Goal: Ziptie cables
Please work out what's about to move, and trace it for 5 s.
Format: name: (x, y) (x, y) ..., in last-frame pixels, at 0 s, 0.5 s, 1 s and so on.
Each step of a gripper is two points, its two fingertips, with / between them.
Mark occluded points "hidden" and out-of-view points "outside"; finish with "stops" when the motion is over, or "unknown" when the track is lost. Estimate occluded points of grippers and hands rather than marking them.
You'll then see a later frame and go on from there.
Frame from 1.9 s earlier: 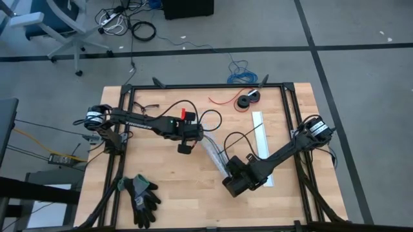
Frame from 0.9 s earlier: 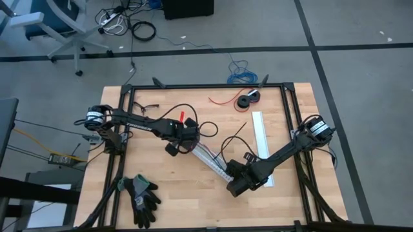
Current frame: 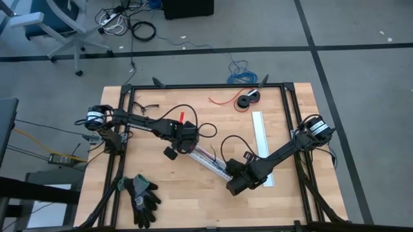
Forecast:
grey slotted wire duct: (209, 161) (208, 160) (208, 160) (208, 151) (208, 148) (211, 148) (210, 143) (209, 133) (207, 122) (206, 119) (204, 119)
zip-tied bundle of coloured wires: (211, 160) (210, 159) (210, 159) (210, 150) (210, 146) (212, 148) (212, 143) (210, 133) (208, 122) (206, 119) (206, 119)
robot's left gripper: (187, 141)/(184, 145) (187, 138)/(184, 143) (186, 135)/(183, 140) (185, 132)/(183, 138) (185, 136)/(184, 142) (192, 146)/(191, 152) (206, 159)/(204, 165) (222, 160)/(221, 165) (221, 131)/(222, 137) (217, 129)/(217, 135) (201, 122)/(202, 128)
robot's right gripper: (235, 171)/(235, 171) (235, 171)/(235, 171) (235, 171)/(235, 171) (238, 159)/(238, 159) (233, 157)/(234, 154) (250, 166)/(253, 162) (257, 174)/(261, 171) (255, 170)/(259, 167) (255, 166)/(259, 164) (261, 149)/(265, 147) (259, 139)/(263, 137)

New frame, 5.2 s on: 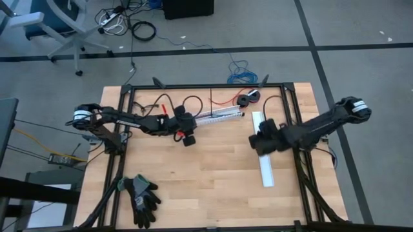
grey slotted wire duct: (204, 119) (204, 119) (201, 119) (186, 121) (182, 122) (180, 119) (179, 119) (179, 119) (185, 122) (187, 123) (191, 128)
zip-tied bundle of coloured wires: (205, 119) (205, 119) (202, 119) (187, 121) (184, 122) (182, 119) (181, 118) (181, 117) (186, 121) (187, 123) (189, 128)
robot's left gripper: (195, 121)/(197, 126) (195, 121)/(197, 127) (195, 121)/(197, 126) (189, 119)/(191, 124) (190, 124)/(191, 129) (186, 121)/(188, 126) (184, 115)/(186, 120) (185, 121)/(185, 121) (190, 125)/(190, 126) (193, 128)/(193, 129) (194, 128)/(194, 129)
robot's right gripper: (257, 132)/(261, 130) (246, 115)/(250, 113) (234, 116)/(237, 114) (234, 113)/(237, 112) (232, 116)/(235, 114) (231, 115)/(234, 114) (231, 115)/(234, 113) (229, 113)/(232, 112) (229, 118)/(232, 117) (224, 120)/(227, 119) (232, 118)/(235, 116)

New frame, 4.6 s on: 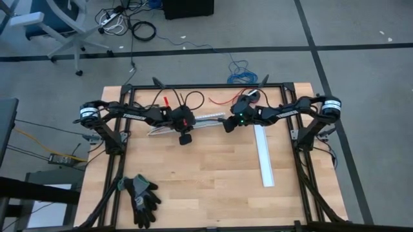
grey slotted wire duct: (187, 124) (191, 130) (193, 133) stops
white duct cover: (263, 149) (263, 149) (263, 149) (263, 149) (263, 149) (261, 150) (258, 151) (254, 154) (250, 159) (247, 164) (245, 164)
zip-tied bundle of coloured wires: (187, 123) (189, 129) (191, 132) stops
robot's left gripper: (193, 128)/(193, 129) (195, 129)/(196, 130) (200, 132)/(200, 135) (196, 125)/(197, 129) (191, 129)/(192, 133) (190, 132)/(191, 136) (186, 136)/(187, 140) (190, 137)/(190, 141) (199, 136)/(199, 140) (204, 139)/(203, 142) (208, 142)/(206, 146)
robot's right gripper: (225, 120)/(228, 119) (233, 118)/(236, 116) (237, 120)/(240, 118) (250, 124)/(253, 123) (253, 135)/(257, 134) (255, 137)/(255, 137) (251, 141)/(251, 141) (239, 145)/(239, 145) (237, 155)/(237, 155) (234, 162)/(234, 162) (233, 162)/(233, 162)

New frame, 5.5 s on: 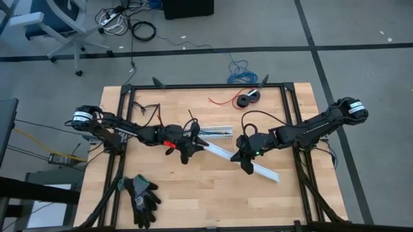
white duct cover: (241, 160) (242, 158) (233, 148) (229, 145) (229, 146) (228, 142) (219, 138) (214, 141) (206, 140) (208, 138) (213, 146)
robot's left gripper: (209, 145)/(207, 148) (207, 147)/(207, 147) (201, 143)/(201, 144) (195, 145)/(195, 145) (195, 147)/(195, 147) (195, 147)/(195, 147) (190, 145)/(190, 145) (182, 148)/(182, 148) (172, 149)/(172, 149) (172, 148)/(172, 148) (179, 162)/(179, 162)
robot's right gripper: (230, 160)/(230, 160) (229, 157)/(229, 156) (236, 149)/(237, 146) (251, 141)/(253, 138) (266, 141)/(269, 138) (267, 143)/(270, 141) (261, 149)/(264, 147) (254, 147)/(257, 145) (247, 144)/(250, 142) (238, 147)/(240, 145) (229, 158)/(230, 155)

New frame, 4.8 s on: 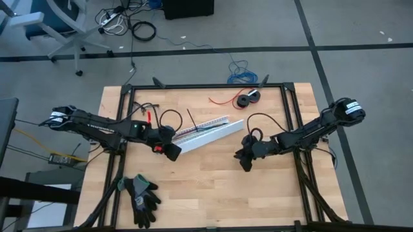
white duct cover: (208, 137) (219, 161) (231, 166) (232, 164) (233, 164) (235, 163) (235, 162) stops
robot's left gripper: (177, 153)/(177, 153) (185, 174)/(185, 174) (194, 180)/(195, 180) (197, 178)/(197, 178) (198, 177)/(198, 177) (198, 176)/(199, 177) (198, 175)/(199, 177) (187, 167)/(189, 169) (187, 165)/(189, 167) (187, 162)/(189, 165) (188, 158)/(190, 161)
robot's right gripper: (234, 156)/(235, 154) (224, 159)/(223, 155) (208, 175)/(205, 163) (207, 180)/(203, 167) (207, 176)/(205, 169) (210, 176)/(208, 169) (211, 176)/(209, 170) (211, 176)/(210, 170) (211, 174)/(208, 166) (210, 171)/(205, 157) (209, 171)/(206, 157)

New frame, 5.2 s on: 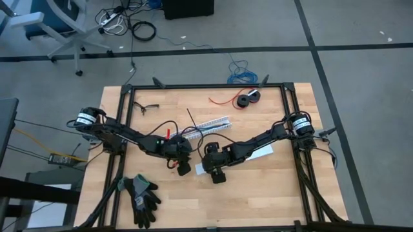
white duct cover: (234, 159) (233, 151) stops
robot's left gripper: (190, 155)/(191, 159) (191, 151)/(192, 154) (192, 150)/(192, 154) (197, 138)/(198, 142) (202, 132)/(203, 136) (211, 129)/(212, 132) (215, 130)/(215, 130) (214, 117)/(215, 122) (211, 125)/(211, 129) (204, 133)/(204, 135) (199, 133)/(198, 135)
robot's right gripper: (208, 171)/(206, 156) (204, 160)/(205, 145) (208, 161)/(210, 147) (216, 156)/(219, 143) (229, 147)/(234, 134) (234, 145)/(239, 133) stops

